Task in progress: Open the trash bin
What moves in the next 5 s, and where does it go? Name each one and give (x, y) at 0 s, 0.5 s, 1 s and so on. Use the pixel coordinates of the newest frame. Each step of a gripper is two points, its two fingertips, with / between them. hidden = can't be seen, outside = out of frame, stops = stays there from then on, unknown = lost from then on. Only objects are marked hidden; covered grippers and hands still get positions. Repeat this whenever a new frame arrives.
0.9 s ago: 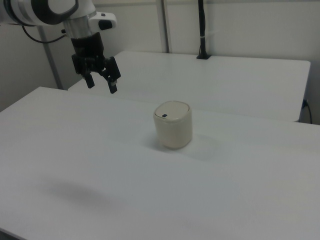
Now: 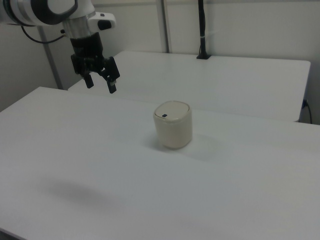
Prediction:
cream trash bin lid: (172, 110) (172, 110) (172, 110) (172, 110) (172, 110) (172, 110) (172, 110) (177, 94) stops
gripper: (114, 91)/(93, 87) (114, 93)/(93, 89) (114, 94)/(97, 91) (119, 90)/(119, 90) (152, 94)/(152, 94) (168, 107)/(168, 107) (169, 112)/(169, 112) (164, 91)/(164, 91) (124, 84)/(122, 81) (103, 91)/(88, 84) (107, 93)/(86, 89)

